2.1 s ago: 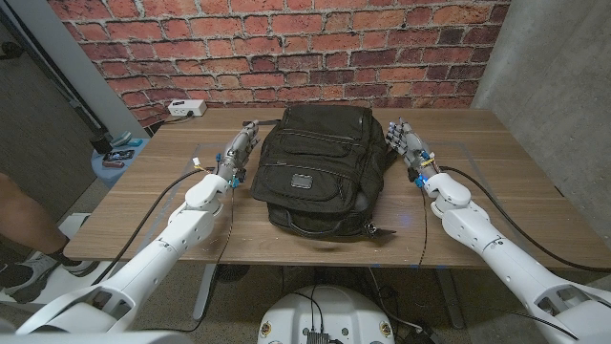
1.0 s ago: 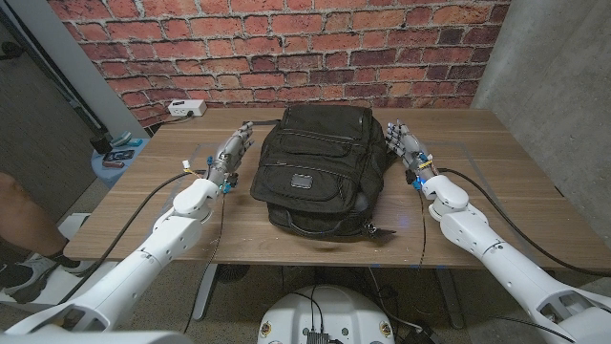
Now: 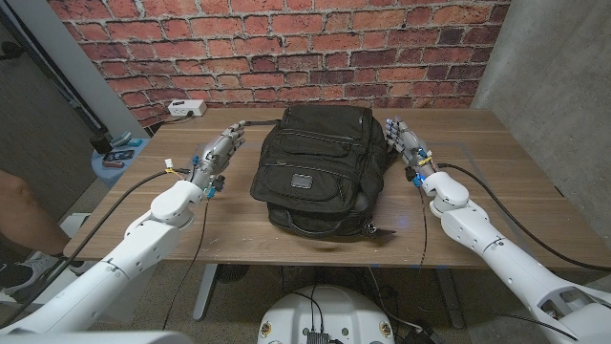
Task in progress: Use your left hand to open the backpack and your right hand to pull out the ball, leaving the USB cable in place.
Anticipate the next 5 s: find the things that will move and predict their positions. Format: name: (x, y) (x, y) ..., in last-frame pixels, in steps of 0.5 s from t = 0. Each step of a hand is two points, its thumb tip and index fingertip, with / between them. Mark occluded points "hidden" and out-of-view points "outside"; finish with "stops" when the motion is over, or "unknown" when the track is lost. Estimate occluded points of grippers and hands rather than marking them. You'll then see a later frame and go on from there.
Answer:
left robot hand: (244, 140)/(244, 122) (247, 140)/(247, 123) (249, 140)/(250, 124) (251, 140)/(253, 124) (250, 143)/(253, 126) (249, 147)/(252, 128) (249, 155)/(253, 133) (251, 163)/(255, 138) (249, 168)/(253, 141) (247, 176)/(252, 147) (246, 186)/(251, 153)
right robot hand: (385, 136)/(388, 120) (389, 135)/(393, 119) (393, 134)/(398, 118) (397, 134)/(403, 118) (397, 135)/(404, 118) (397, 135)/(404, 119) (399, 136)/(406, 120) (402, 138)/(410, 121) (405, 139)/(414, 122) (409, 141)/(418, 126) (413, 144)/(422, 130)

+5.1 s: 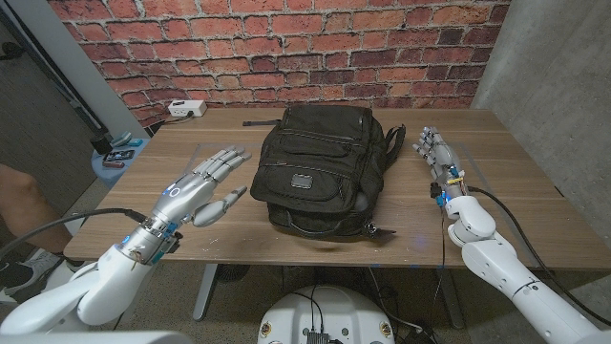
left robot hand: (245, 188)/(251, 155) (243, 194)/(251, 161) (243, 197)/(252, 163) (244, 200)/(255, 169) (247, 201)/(257, 171) (246, 202)/(256, 172) (244, 204)/(254, 174) (249, 201)/(257, 171) (254, 198)/(260, 170) (257, 197)/(259, 178) (258, 194)/(256, 181)
right robot hand: (413, 145)/(423, 131) (417, 145)/(426, 131) (419, 144)/(429, 132) (422, 146)/(431, 134) (423, 147)/(434, 136) stops

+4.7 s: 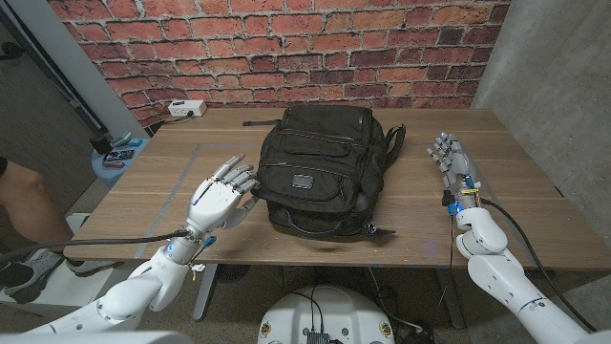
left robot hand: (258, 196)/(257, 183) (259, 193)/(256, 180) (259, 187)/(255, 173) (259, 178)/(254, 165) (259, 168)/(253, 157) (259, 159)/(254, 150) (263, 149)/(257, 141) (269, 142)/(263, 135) (276, 135)/(269, 129) (282, 127)/(275, 123) (286, 119)/(279, 115)
right robot hand: (428, 149)/(437, 139) (427, 150)/(437, 139) (425, 149)/(436, 137) (422, 149)/(432, 137) (420, 153)/(428, 140) (418, 155)/(426, 142) (416, 156)/(423, 143) (414, 158)/(422, 144) (413, 160)/(420, 146) stops

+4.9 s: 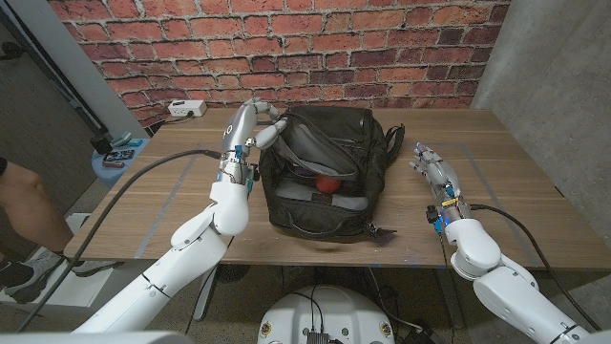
left robot hand: (285, 120)/(279, 117) (290, 113)/(282, 109) (289, 107)/(281, 103) (290, 99)/(281, 96) (293, 92)/(285, 89) (297, 89)/(289, 86) (297, 89)/(288, 87) (294, 86)/(285, 82) (296, 81)/(286, 77) stops
right robot hand: (410, 162)/(416, 147) (408, 165)/(414, 149) (407, 166)/(411, 150) (408, 170)/(409, 152) (408, 174)/(407, 156) (407, 180)/(403, 162) (403, 185)/(396, 167) (396, 186)/(391, 172) (392, 195)/(383, 177) (378, 185)/(370, 180) (364, 186)/(359, 175)

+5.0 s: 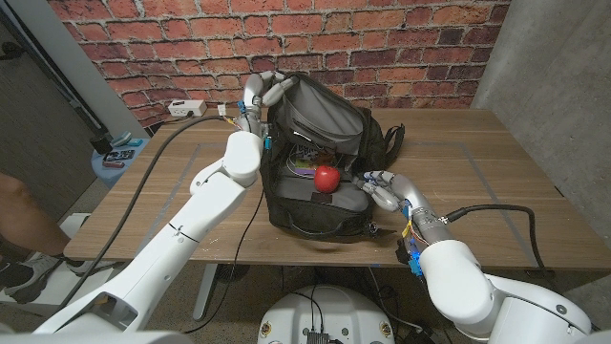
left robot hand: (293, 80)/(284, 76) (291, 80)/(282, 77) (290, 79)/(280, 77) (286, 78)/(277, 76) (282, 77)/(272, 76) (279, 75)/(268, 75) stops
right robot hand: (364, 186)/(359, 175) (351, 186)/(351, 171) (339, 185)/(343, 168) (327, 183)/(330, 163) (318, 182)/(320, 158) (310, 179)/(311, 154) (305, 175)/(305, 151) stops

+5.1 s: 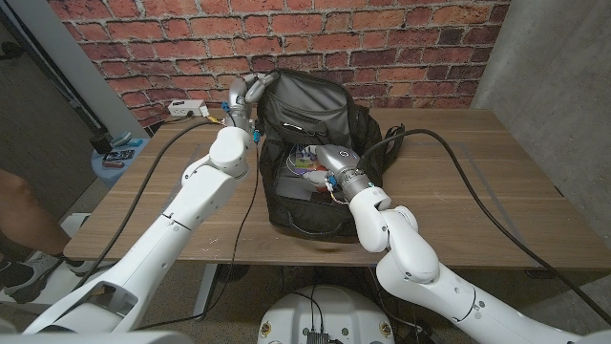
left robot hand: (277, 75)/(266, 75) (282, 73)/(270, 74) (284, 72)/(272, 73) (284, 72)/(272, 73) (285, 73)/(273, 74) stops
right robot hand: (303, 175)/(305, 150) (308, 176)/(310, 151) (312, 180)/(315, 154) (314, 182)/(317, 156) (316, 185)/(318, 160) (318, 189)/(320, 163) (319, 192)/(322, 166) (319, 193)/(322, 167) stops

